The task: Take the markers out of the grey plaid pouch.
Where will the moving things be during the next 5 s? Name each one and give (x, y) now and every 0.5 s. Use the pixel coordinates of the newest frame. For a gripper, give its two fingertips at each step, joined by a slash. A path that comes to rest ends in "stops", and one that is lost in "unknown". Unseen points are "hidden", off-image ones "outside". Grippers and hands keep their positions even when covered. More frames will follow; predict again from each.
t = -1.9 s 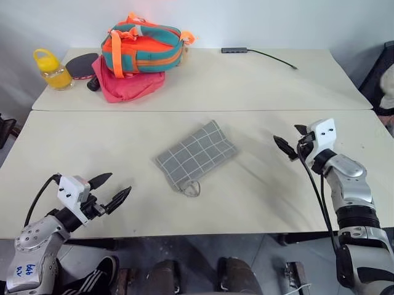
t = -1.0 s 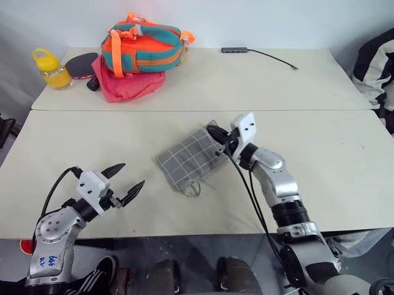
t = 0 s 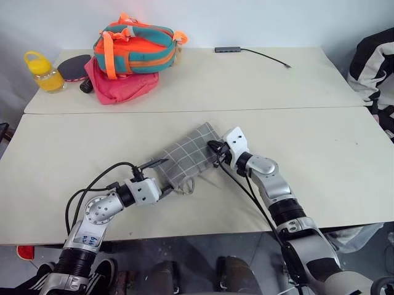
grey plaid pouch: (190, 155) (193, 153) (196, 152) (196, 151) (196, 152) (194, 154) (196, 157) (194, 153) (193, 150) (200, 153) (207, 156)
left gripper: (169, 159)/(175, 186) (171, 163)/(173, 178) (174, 165)/(171, 171) (175, 166)/(172, 171) (175, 166)/(172, 172) (173, 170)/(171, 176) (171, 171)/(169, 177) (168, 168)/(166, 174) (168, 165)/(167, 170) (174, 167)/(172, 172) (179, 168)/(178, 174)
right gripper: (207, 144)/(209, 141) (208, 145)/(213, 138) (211, 160)/(220, 143) (187, 185)/(199, 173) (188, 180)/(192, 176) (211, 172)/(214, 170) (249, 158)/(251, 155) (250, 156)/(255, 150) (240, 147)/(243, 140) (225, 153)/(228, 146) (209, 159)/(212, 152)

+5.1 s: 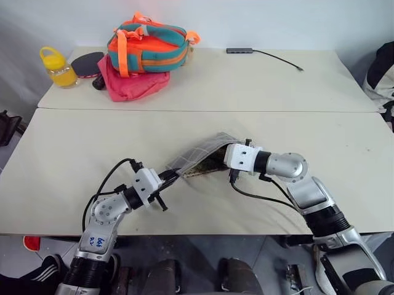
grey plaid pouch: (208, 156) (218, 158) (230, 159) (234, 164) (234, 162) (236, 163) (239, 162) (235, 164) (230, 159) (234, 156) (237, 152)
green highlighter marker: hidden hidden hidden hidden hidden (231, 168) (234, 165) hidden hidden hidden (235, 159)
left gripper: (180, 168)/(179, 174) (190, 170)/(190, 175) (202, 172)/(203, 176) (207, 174)/(209, 176) (206, 174)/(207, 177) (207, 173)/(208, 176) (209, 168)/(211, 171) (204, 170)/(206, 173) (201, 171)/(203, 175) (202, 168)/(204, 172) (204, 166)/(206, 169)
right gripper: (206, 160)/(209, 154) (211, 163)/(217, 154) (217, 167)/(222, 159) (216, 171)/(220, 163) (217, 172)/(221, 159) (221, 173)/(225, 158) (225, 171)/(228, 156) (219, 170)/(220, 161) (215, 165)/(217, 160) (221, 164)/(222, 159) (226, 163)/(227, 157)

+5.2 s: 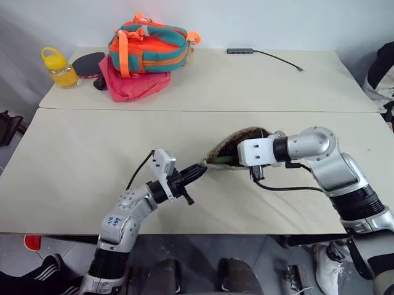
grey plaid pouch: (239, 151) (224, 148) (211, 138) (212, 139) (212, 139) (219, 141) (223, 147) (222, 156) (221, 154) stops
green highlighter marker: (235, 159) (228, 150) (237, 130) (283, 131) (275, 146) hidden hidden hidden hidden hidden hidden
black marker with red cap: hidden hidden (204, 139) (204, 139) (204, 139) (210, 143) (214, 147) hidden hidden hidden hidden
left gripper: (205, 165)/(207, 168) (191, 155)/(194, 158) (179, 148)/(181, 151) (180, 153)/(183, 156) (181, 153)/(183, 156) (187, 155)/(189, 158) (193, 159)/(195, 162) (196, 165)/(197, 168) stops
right gripper: (228, 162)/(229, 157) (225, 153)/(225, 147) (233, 133)/(234, 126) (279, 133)/(283, 126) (254, 137)/(262, 120) (226, 140)/(232, 127) (213, 153)/(217, 144) (214, 160)/(216, 152) (208, 160)/(211, 152) stops

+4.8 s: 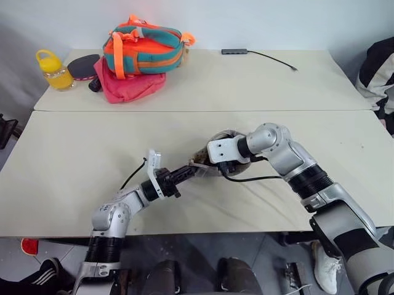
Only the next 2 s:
grey plaid pouch: (221, 155) (218, 150) (214, 145) (158, 118) (167, 132)
black marker with red cap: hidden hidden (220, 131) (260, 158) (257, 158)
left gripper: (196, 165)/(198, 169) (190, 158)/(192, 162) (182, 149)/(184, 152) (131, 127)/(135, 130) (145, 145)/(157, 160)
right gripper: (207, 163)/(211, 154) (211, 151)/(213, 141) (215, 135)/(215, 125) (254, 160)/(255, 154) (248, 169)/(254, 148)

